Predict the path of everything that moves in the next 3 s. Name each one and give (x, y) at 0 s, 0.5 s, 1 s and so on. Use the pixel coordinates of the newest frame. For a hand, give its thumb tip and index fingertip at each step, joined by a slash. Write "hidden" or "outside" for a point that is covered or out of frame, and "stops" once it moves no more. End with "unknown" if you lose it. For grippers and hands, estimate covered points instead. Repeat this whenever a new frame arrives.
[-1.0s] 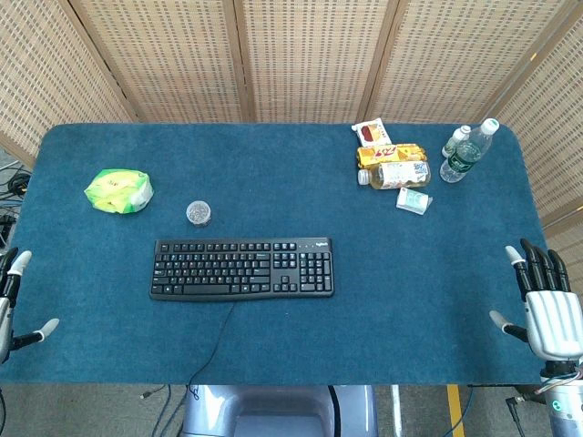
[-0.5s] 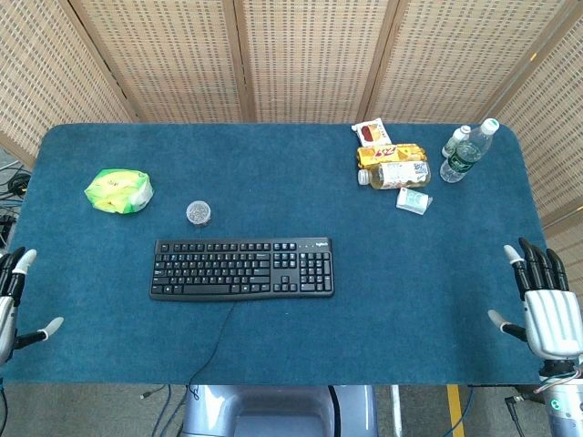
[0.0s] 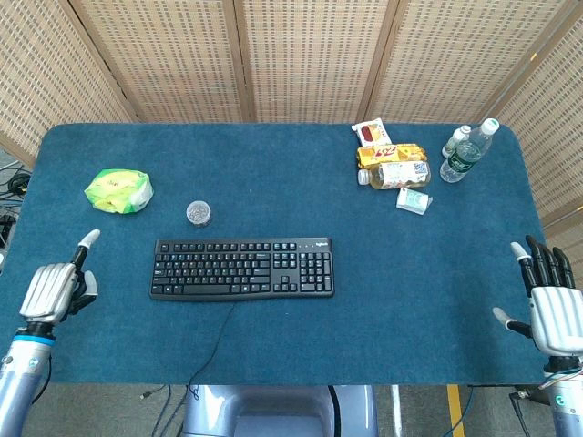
left robot hand: (88, 273)/(97, 232) (144, 272)/(157, 245) (166, 271)/(179, 247) (166, 270)/(178, 247) (169, 269)/(179, 244) (142, 255)/(140, 211) (97, 269)/(67, 200)

